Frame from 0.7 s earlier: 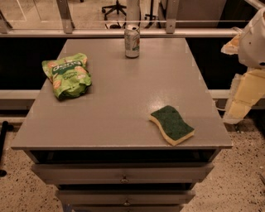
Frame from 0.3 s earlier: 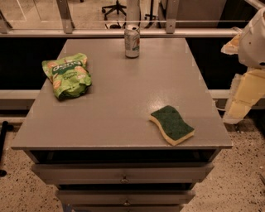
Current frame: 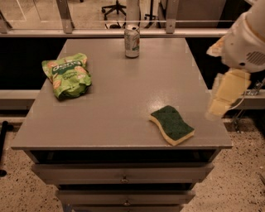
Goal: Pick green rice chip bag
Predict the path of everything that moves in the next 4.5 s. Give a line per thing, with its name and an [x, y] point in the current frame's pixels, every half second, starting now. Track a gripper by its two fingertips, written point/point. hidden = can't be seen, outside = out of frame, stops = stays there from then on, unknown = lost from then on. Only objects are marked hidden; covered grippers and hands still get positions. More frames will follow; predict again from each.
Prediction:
robot gripper: [212, 117]/[208, 53] [165, 106]/[171, 52] [139, 97]/[149, 51] [121, 91]/[133, 51] [101, 91]/[115, 55] [85, 92]/[99, 59] [73, 93]/[87, 61] [67, 92]/[78, 64] [66, 89]/[72, 69] [70, 84]/[75, 66]

